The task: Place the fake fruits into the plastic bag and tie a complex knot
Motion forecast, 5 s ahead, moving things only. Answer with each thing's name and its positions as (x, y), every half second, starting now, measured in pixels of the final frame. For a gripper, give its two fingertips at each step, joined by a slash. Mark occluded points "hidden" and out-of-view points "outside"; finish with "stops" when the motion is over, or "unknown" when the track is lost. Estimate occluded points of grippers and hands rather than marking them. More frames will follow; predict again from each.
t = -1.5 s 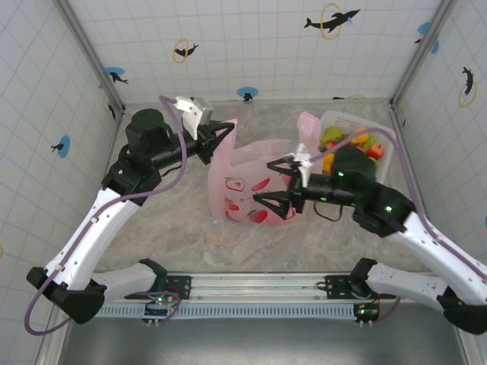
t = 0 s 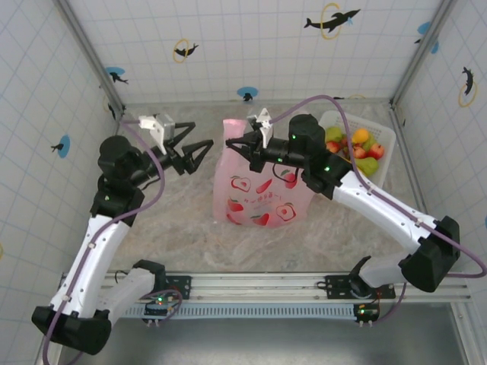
robot's left gripper: (196, 125)/(212, 141) (219, 142)/(228, 163) (241, 157)/(243, 164) (243, 161)/(243, 161) (243, 165)/(243, 165) (242, 165)/(242, 165) (243, 166)/(243, 166) (242, 164)/(242, 164) (242, 165)/(242, 165) (240, 158)/(240, 158) (211, 138)/(222, 152)
robot's right gripper: (227, 142)/(228, 142) (228, 143)/(228, 143) (226, 145)/(226, 145) (232, 144)/(232, 144) (231, 147)/(245, 131) (232, 140)/(232, 139) (242, 123)/(244, 120) (299, 143)/(323, 119) (287, 169)/(309, 144) (285, 150)/(292, 141) (291, 142)/(292, 141)

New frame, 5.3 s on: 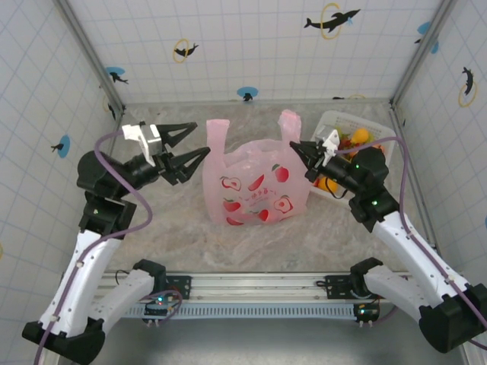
robot's left gripper: (198, 126)/(210, 148) (283, 133)/(287, 163) (292, 114)/(297, 140) (296, 129)/(296, 129) (294, 130)/(294, 130) (293, 124)/(293, 124) (290, 120)/(291, 123) (214, 102)/(224, 120) (193, 144)/(205, 153) (209, 143)/(216, 153) (228, 151)/(228, 151)
robot's right gripper: (291, 143)/(292, 142) (290, 146)/(291, 146) (290, 150)/(290, 150) (287, 159)/(295, 146) (275, 154)/(284, 135) (269, 162)/(271, 157) (276, 164)/(276, 164) stops

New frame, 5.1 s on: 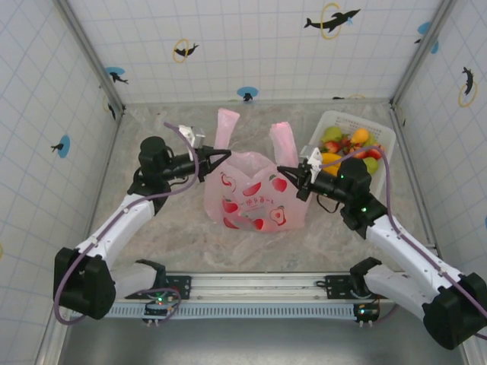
robot's left gripper: (230, 153)/(230, 153) (242, 174)/(242, 174) (259, 184)/(259, 184) (264, 184)/(264, 184) (266, 187)/(266, 187) (266, 187)/(266, 187) (255, 169)/(258, 189) (247, 152)/(255, 184) (259, 158)/(262, 188) (265, 171)/(266, 179) (261, 181)/(261, 181)
robot's right gripper: (278, 168)/(278, 167) (285, 165)/(285, 165) (275, 173)/(276, 172) (274, 183)/(277, 174) (277, 185)/(283, 167) (273, 181)/(278, 161) (273, 170)/(273, 170) (273, 170)/(273, 170) (273, 169)/(274, 169) (275, 168)/(276, 165) (280, 184)/(288, 161)

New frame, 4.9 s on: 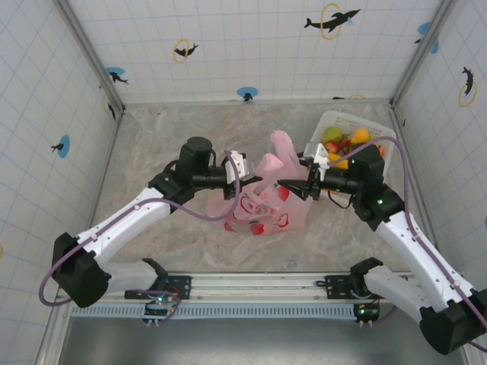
pink plastic bag with fruit print: (260, 193) (263, 196) (265, 198) (264, 197) (264, 198) (264, 199) stops
robot's left gripper: (262, 179)/(262, 179) (269, 184)/(269, 184) (272, 188)/(272, 188) (272, 189)/(272, 189) (269, 188)/(269, 188) (272, 188)/(272, 188) (278, 189)/(278, 189) (281, 187)/(281, 187) (284, 182)/(284, 182) (277, 169)/(276, 195) (290, 164)/(288, 189)
robot's right gripper: (279, 181)/(286, 159) (283, 187)/(292, 165) (290, 194)/(303, 168) (295, 184)/(296, 184) (288, 183)/(289, 181) (287, 195)/(293, 179) (286, 197)/(293, 176) (288, 191)/(296, 172) (291, 181)/(292, 179) stops

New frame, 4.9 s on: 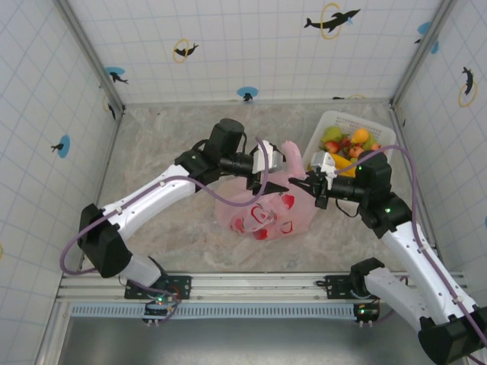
robot's left gripper: (289, 163)/(287, 190) (292, 171)/(289, 187) (290, 181)/(290, 183) (289, 179)/(289, 179) (285, 172)/(285, 172) (283, 168)/(283, 174) (244, 132)/(251, 152) (273, 116)/(277, 132) (278, 144)/(275, 165) (277, 155)/(276, 180) (274, 163)/(275, 179)
robot's right gripper: (289, 180)/(289, 179) (288, 179)/(288, 179) (287, 177)/(287, 176) (284, 183)/(289, 168) (284, 173)/(294, 156) (284, 169)/(285, 168) (282, 172)/(282, 172) (273, 180)/(273, 179) (274, 177)/(274, 176) (277, 173)/(277, 172) (278, 171)/(278, 170)

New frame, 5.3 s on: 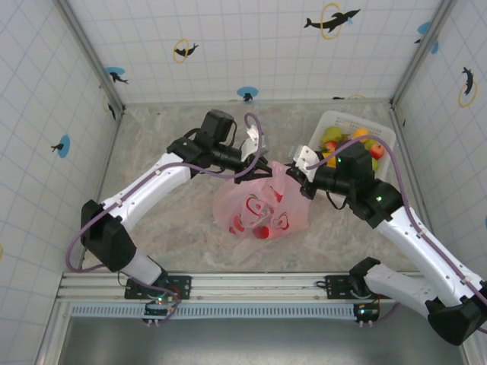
robot's left gripper: (274, 171)/(274, 175) (273, 173)/(273, 173) (272, 173)/(272, 173) (272, 171)/(272, 171) (264, 162)/(266, 169) (248, 146)/(252, 158) (257, 162)/(258, 174) (262, 166)/(262, 180) (263, 163)/(264, 179) (259, 160)/(261, 168) (257, 158)/(261, 172)
robot's right gripper: (280, 169)/(280, 168) (284, 194)/(294, 170) (279, 182)/(287, 159) (270, 179)/(275, 162) (271, 171)/(271, 171) (271, 170)/(271, 170) (269, 169)/(269, 169) (267, 169)/(267, 168) (263, 165)/(263, 165) stops

